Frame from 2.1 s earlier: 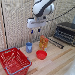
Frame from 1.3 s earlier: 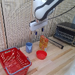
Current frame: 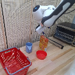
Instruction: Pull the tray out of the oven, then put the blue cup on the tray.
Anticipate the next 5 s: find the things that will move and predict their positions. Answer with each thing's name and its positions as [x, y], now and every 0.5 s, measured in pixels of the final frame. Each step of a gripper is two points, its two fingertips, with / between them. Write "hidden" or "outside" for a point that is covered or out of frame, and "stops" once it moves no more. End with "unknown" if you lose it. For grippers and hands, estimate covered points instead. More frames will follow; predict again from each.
dark oven tray: [68, 33] [68, 33] [68, 33] [68, 33] [68, 33] [68, 33] [68, 33] [68, 33] [68, 33] [67, 33] [66, 34]
gripper: [49, 28]/[44, 33] [55, 27]/[51, 32] [57, 28]/[54, 33] [60, 28]/[56, 33] [63, 31]/[59, 36] [65, 32]/[62, 37] [67, 33]/[64, 38] [67, 33]/[65, 36] [66, 34]/[66, 35] [66, 34]/[65, 35] [63, 35]/[63, 35]

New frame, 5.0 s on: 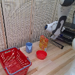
yellow and orange food box: [44, 43] [44, 43] [44, 43] [44, 43] [38, 48] stops
gripper: [63, 35]/[63, 35] [61, 36]/[61, 37] [61, 36]/[61, 37] [57, 37]/[57, 37] [55, 34]/[54, 36] [53, 27]/[50, 32] [49, 27]/[45, 32] [47, 30]/[42, 33] [44, 32]/[39, 34] [41, 33]/[35, 34] [37, 35]/[30, 35]

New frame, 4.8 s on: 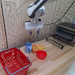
blue cup: [28, 48] [28, 48] [28, 48] [28, 48] [28, 48] [28, 48] [29, 48] [29, 48] [29, 42] [30, 35] [35, 30]
gripper: [38, 33]/[32, 34] [36, 37]/[29, 38] [36, 40]/[29, 41] [36, 43]/[30, 44] [36, 46]/[30, 46] [36, 47]/[30, 47] [34, 48]/[32, 48] [33, 48]/[32, 48] [32, 43]/[31, 43] [32, 36]/[32, 36] [39, 30]/[38, 30]

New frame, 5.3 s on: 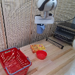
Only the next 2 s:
blue cup: [40, 28] [48, 29] [55, 30] [60, 30] [64, 30]
gripper: [44, 29]/[44, 29] [53, 30]/[52, 30] [59, 30]/[58, 30] [65, 30]/[64, 30] [69, 29]/[69, 29]

